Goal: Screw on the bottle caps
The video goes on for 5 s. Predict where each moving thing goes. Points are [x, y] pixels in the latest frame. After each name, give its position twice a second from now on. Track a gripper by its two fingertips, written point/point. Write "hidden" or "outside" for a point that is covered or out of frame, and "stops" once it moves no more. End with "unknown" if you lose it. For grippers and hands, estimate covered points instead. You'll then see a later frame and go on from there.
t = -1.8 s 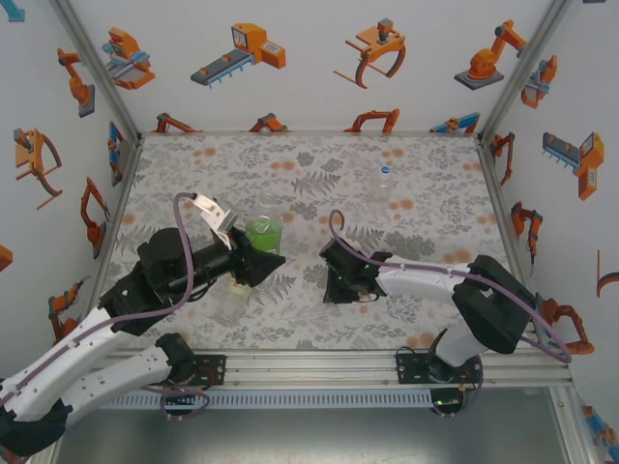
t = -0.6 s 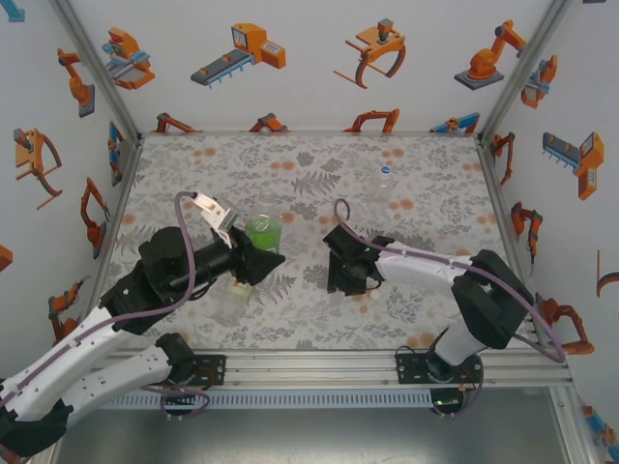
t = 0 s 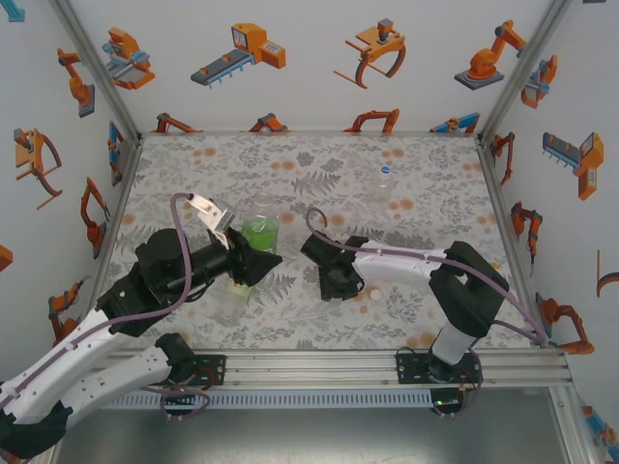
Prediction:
clear bottle with green label: [259, 239] [261, 239] [261, 241] [262, 257] [266, 287] [270, 293] [270, 294] [271, 295] [271, 297] stops
translucent bottle cap: [337, 298] [337, 298] hidden hidden [329, 258] [311, 271] [308, 279] [307, 281] [307, 285] stops
robot's left gripper: [264, 229]/[277, 241] [265, 229]/[278, 241] [265, 232]/[278, 244] [268, 248]/[279, 266] [274, 276]/[276, 299] [278, 284]/[277, 307] [280, 284]/[278, 308] [280, 286]/[278, 310] [280, 288]/[277, 312] [283, 292]/[279, 316] [285, 290]/[280, 315]
robot's right gripper: [327, 283]/[341, 283] [326, 286]/[339, 285] [327, 281]/[338, 280] [326, 252]/[336, 248] [321, 255]/[325, 240] [305, 274]/[304, 257] [303, 282]/[300, 265] [302, 285]/[299, 268] [302, 288]/[299, 271] [305, 295]/[301, 277] [309, 296]/[304, 278]

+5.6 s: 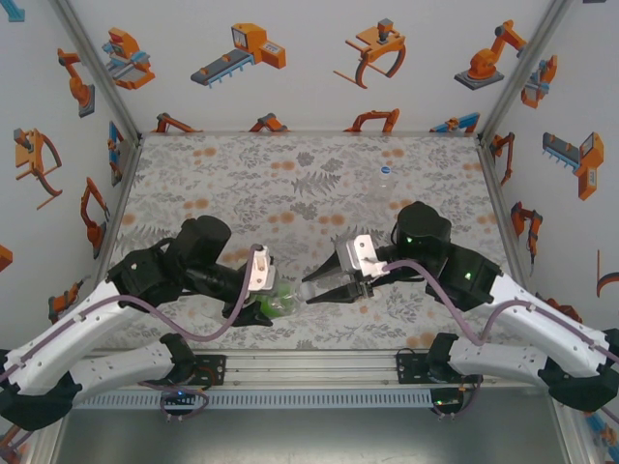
clear bottle with green label: [274, 301] [276, 301] [273, 301] [271, 289] [277, 283] [281, 284] [281, 294] [280, 297] [279, 295] [279, 294] [284, 291]
translucent bottle cap: [307, 291] [308, 287] [306, 289] [298, 275] [299, 265] [304, 266] [310, 280] [311, 285] [309, 284] [307, 282] [304, 273]
robot's left gripper: [286, 293]/[282, 317] [288, 293]/[284, 316] [284, 293]/[281, 316] [281, 278]/[282, 301] [283, 273]/[284, 295] [294, 271]/[293, 295] [293, 287]/[290, 310] [293, 291]/[289, 315] [292, 293]/[288, 316] [289, 286]/[288, 308] [293, 283]/[292, 305]
robot's right gripper: [305, 298]/[301, 280] [305, 296]/[301, 278] [301, 294]/[298, 277] [299, 252]/[306, 248] [310, 244]/[319, 251] [315, 231]/[333, 223] [314, 285]/[313, 258] [309, 300]/[303, 276] [306, 296]/[303, 278] [306, 262]/[314, 260] [311, 249]/[324, 257]

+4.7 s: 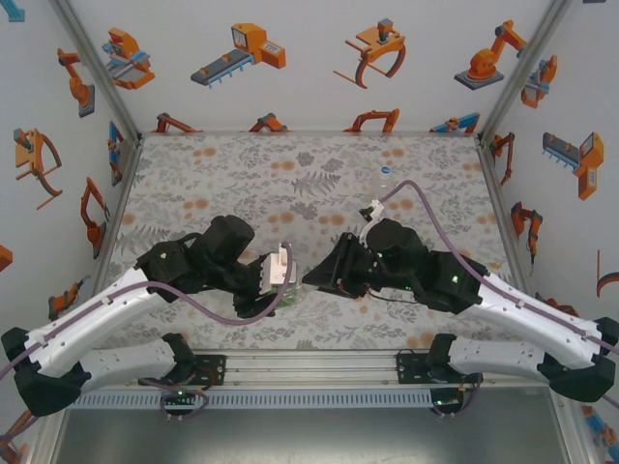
clear bottle with green label: [279, 293] [287, 291] [286, 294] [285, 295] [284, 297] [280, 289] [282, 285] [288, 279] [295, 271] [313, 247] [338, 208]
robot's left gripper: [289, 287]/[288, 308] [298, 283]/[296, 305] [299, 287]/[295, 310] [299, 286]/[295, 309] [296, 289]/[293, 312] [289, 279]/[288, 302] [291, 273]/[292, 295] [292, 272]/[293, 295] [289, 262]/[293, 292] [270, 250]/[284, 278] [257, 257]/[278, 271]
robot's right gripper: [312, 260]/[321, 266] [310, 242]/[326, 243] [309, 277]/[313, 249] [309, 294]/[305, 270] [304, 288]/[303, 270] [306, 253]/[315, 251] [318, 246]/[329, 252] [318, 244]/[327, 250] [320, 239]/[329, 245] [338, 204]/[349, 208] [343, 169]/[355, 170]

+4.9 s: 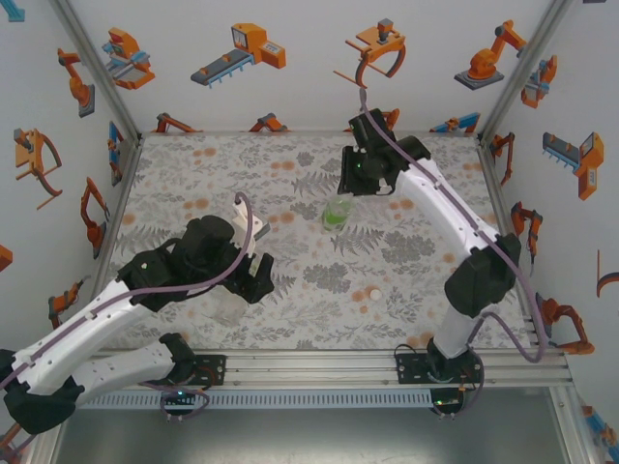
clear bottle with green label: [337, 213] [344, 191] stops
clear bottle with pale yellow label: [236, 295] [236, 295] [236, 295] [236, 295] [236, 295] [236, 295] [238, 294] [241, 293] [240, 287] [235, 274] [230, 262]
robot's left gripper: [257, 253]/[279, 270] [253, 260]/[275, 272] [248, 261]/[271, 272] [246, 261]/[269, 272] [240, 262]/[267, 271] [225, 276]/[254, 281] [231, 280]/[258, 283] [239, 279]/[259, 281] [243, 265]/[262, 267] [233, 241]/[252, 243] [225, 239]/[244, 242]
robot's right gripper: [342, 174]/[354, 176] [344, 155]/[356, 155] [346, 156]/[357, 156] [345, 156]/[359, 155] [352, 143]/[369, 143] [370, 181]/[387, 184] [382, 209]/[399, 213] [387, 220]/[404, 224] [386, 245]/[400, 249] [372, 270]/[389, 273] [364, 273]/[381, 275]

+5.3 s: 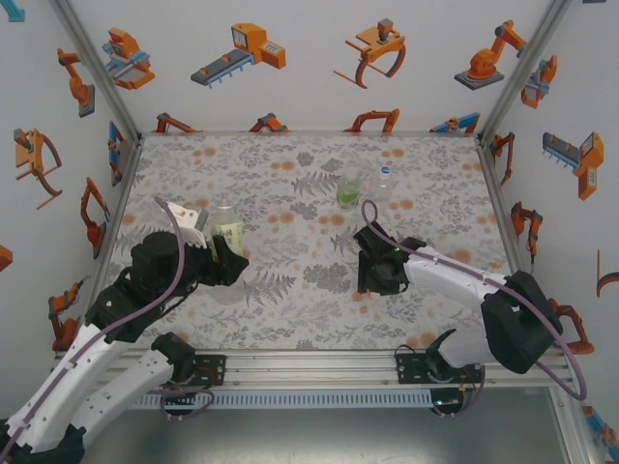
white bottle cap: [375, 294] [375, 294] [375, 294] hidden hidden hidden hidden hidden hidden hidden [344, 290]
robot's right gripper: [363, 276]/[380, 277] [364, 275]/[381, 277] [366, 280]/[381, 282] [346, 281]/[359, 280] [313, 280]/[326, 278] [314, 278]/[330, 275] [315, 279]/[332, 276] [316, 279]/[332, 276] [318, 282]/[332, 280] [323, 278]/[329, 279] [345, 273]/[355, 277]

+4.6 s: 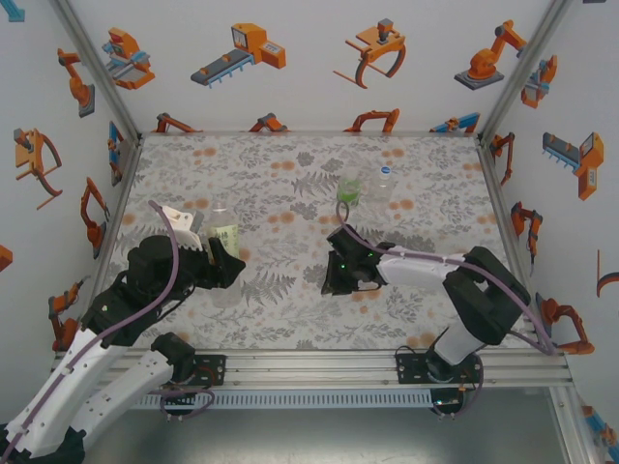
clear bottle with pale yellow label: [224, 257] [225, 256] [226, 255] [229, 257] [229, 257] [231, 257] [246, 263] [266, 277] [268, 294] [268, 296] [267, 301]
white bottle cap: hidden [344, 290] [344, 290] [344, 290] [344, 290] [344, 290] hidden hidden [322, 257] [313, 275] [306, 282]
robot's left gripper: [219, 243]/[238, 245] [221, 243]/[239, 245] [221, 243]/[240, 245] [224, 244]/[242, 246] [224, 244]/[242, 246] [225, 243]/[244, 245] [246, 247]/[262, 254] [278, 269]/[283, 291] [278, 280]/[280, 304] [278, 282]/[279, 306] [278, 288]/[276, 313]
robot's right gripper: [325, 277]/[331, 278] [347, 273]/[357, 277] [343, 259]/[359, 261] [335, 276]/[350, 275] [333, 276]/[347, 275] [334, 275]/[345, 275] [332, 267]/[344, 266] [328, 233]/[339, 228] [315, 250]/[319, 237] [309, 272]/[308, 258] [301, 280]/[300, 266]

